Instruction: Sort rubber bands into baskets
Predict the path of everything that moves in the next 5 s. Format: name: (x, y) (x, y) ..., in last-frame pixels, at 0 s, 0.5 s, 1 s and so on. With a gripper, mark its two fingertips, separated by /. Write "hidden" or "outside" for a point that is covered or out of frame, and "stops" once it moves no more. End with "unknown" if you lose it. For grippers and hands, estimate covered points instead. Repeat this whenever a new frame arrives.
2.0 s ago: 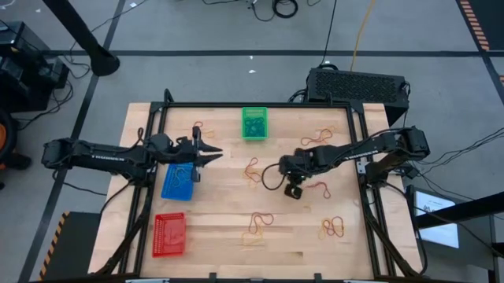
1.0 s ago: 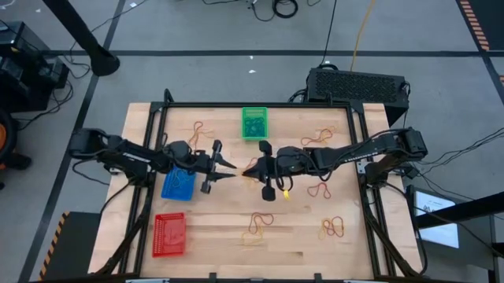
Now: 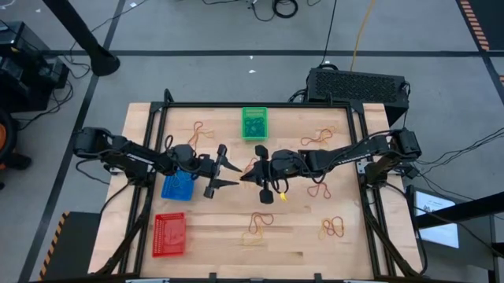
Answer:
yellow rubber band: (243, 181) (240, 179) (224, 175) (182, 176) (180, 181) (181, 184) stops
robot's left gripper: (242, 173)/(239, 184) (241, 177)/(240, 177) (222, 169)/(222, 169) (182, 164)/(182, 164) (180, 178)/(180, 179) (179, 180)/(181, 184) (171, 194)/(173, 198) (187, 195)/(187, 199) (224, 161)/(224, 167) (231, 159)/(231, 165) (231, 161)/(231, 166)
robot's right gripper: (240, 179)/(240, 179) (241, 179)/(241, 179) (247, 180)/(246, 174) (252, 182)/(251, 176) (252, 182)/(251, 176) (252, 182)/(252, 176) (252, 182)/(252, 176) (252, 182)/(251, 176) (273, 177)/(274, 171) (313, 144)/(317, 141) (320, 138)/(324, 136)

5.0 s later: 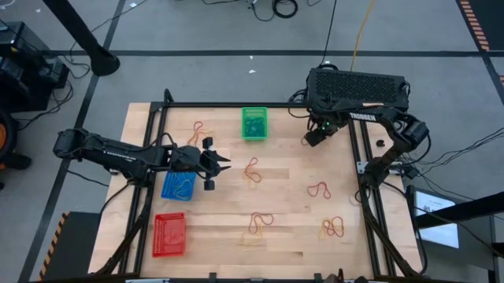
yellow rubber band: hidden hidden hidden (303, 148) (266, 177) (261, 185) (256, 194) (254, 195) (254, 195) (249, 193) (222, 184)
robot's left gripper: (231, 161)/(231, 166) (231, 161)/(231, 166) (231, 161)/(231, 167) (232, 161)/(232, 167) (242, 174)/(241, 180) (251, 178)/(250, 184) (258, 185)/(254, 198) (260, 187)/(257, 198) (258, 193)/(258, 193) (251, 188)/(251, 188) (207, 172)/(207, 173)
robot's right gripper: (320, 138)/(324, 136) (322, 139)/(323, 138) (322, 135)/(322, 135) (300, 140)/(300, 140) (266, 172)/(266, 172) (257, 193)/(257, 193) (256, 193)/(256, 193) (253, 191)/(253, 191) (253, 191)/(253, 191) (255, 183)/(254, 178) (258, 182)/(257, 176)

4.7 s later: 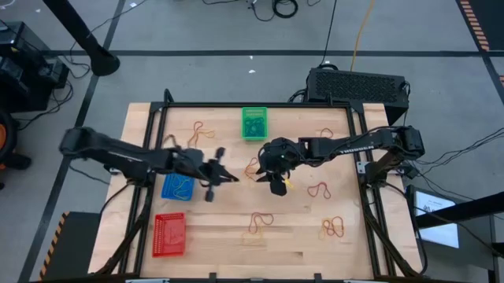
yellow rubber band: (239, 186) (211, 182) (184, 177) (179, 177) (179, 180) stops
robot's left gripper: (237, 180)/(237, 180) (190, 172)/(190, 172) (173, 172)/(173, 172) (165, 173)/(165, 173) (179, 174)/(179, 174) (179, 174)/(180, 177) (207, 171)/(207, 175) (224, 171)/(223, 175) stops
robot's right gripper: (257, 181)/(257, 175) (258, 183)/(257, 176) (258, 183)/(257, 176) (258, 183)/(257, 176) (258, 183)/(257, 176) (258, 183)/(257, 177) (263, 185)/(262, 179) (263, 187)/(262, 180) (257, 190)/(255, 184) (254, 191)/(252, 185) (259, 183)/(259, 183)

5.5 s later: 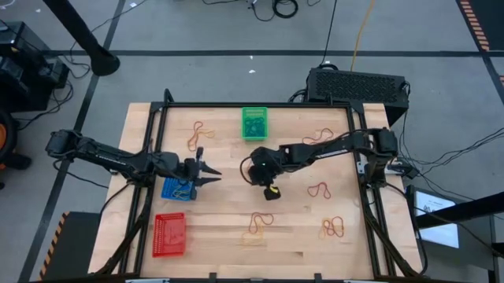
yellow rubber band: (252, 179) (243, 196) (243, 196) (243, 196) (243, 196) (240, 193) (237, 190) (235, 187) (189, 173) (179, 176) (180, 179)
robot's left gripper: (222, 175)/(221, 180) (221, 179)/(220, 183) (222, 181)/(220, 186) (230, 186)/(228, 190) (236, 184)/(233, 197) (242, 188)/(238, 199) (240, 193)/(240, 193) (232, 181)/(232, 181) (193, 164)/(193, 164) (172, 165)/(173, 165) (173, 168)/(174, 169)
robot's right gripper: (252, 185)/(252, 185) (242, 192)/(242, 192) (241, 192)/(241, 192) (242, 192)/(242, 192) (242, 192)/(242, 192) (242, 192)/(242, 192) (243, 192)/(243, 192) (248, 194)/(247, 191) (251, 193)/(250, 190) stops

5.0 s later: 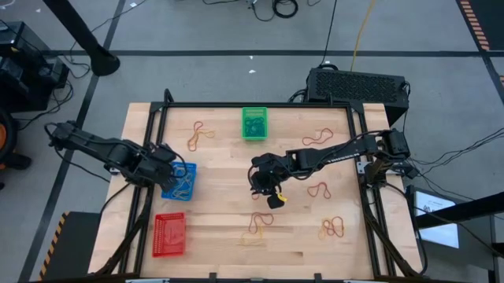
robot's left gripper: (173, 168)/(174, 169) (174, 169)/(174, 170) (173, 167)/(175, 172) (191, 153)/(193, 159) (201, 134)/(202, 139) (202, 130)/(203, 135) (202, 130)/(203, 134) (202, 134)/(202, 136) (208, 134)/(208, 135) (204, 147)/(204, 147) (183, 171)/(183, 171)

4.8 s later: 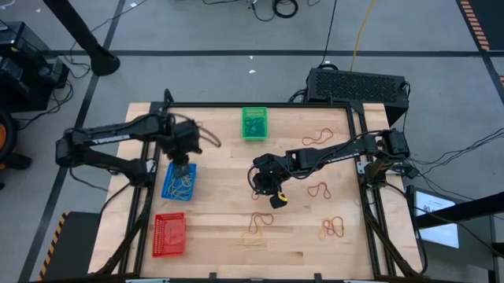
yellow rubber band: (252, 237) (252, 237) (252, 237) (252, 237) (252, 237) (252, 237) (252, 237) (253, 237) (255, 230) (250, 221) (250, 221)
robot's left gripper: (187, 164)/(187, 164) (177, 178)/(177, 178) (172, 176)/(173, 178) (171, 181)/(173, 184) (195, 195)/(195, 199) (217, 206)/(216, 211) (218, 203)/(217, 208) (218, 203)/(217, 208) (227, 210)/(226, 215) (245, 219)/(244, 224) (245, 217)/(245, 218)
robot's right gripper: (256, 193)/(255, 190) (256, 193)/(255, 190) (255, 193)/(254, 190) (255, 195)/(254, 192) (265, 228)/(263, 225) (260, 237)/(258, 234) (261, 234)/(258, 231) (261, 235)/(260, 233) (258, 228)/(258, 228) (249, 215)/(249, 215) (251, 216)/(251, 215)

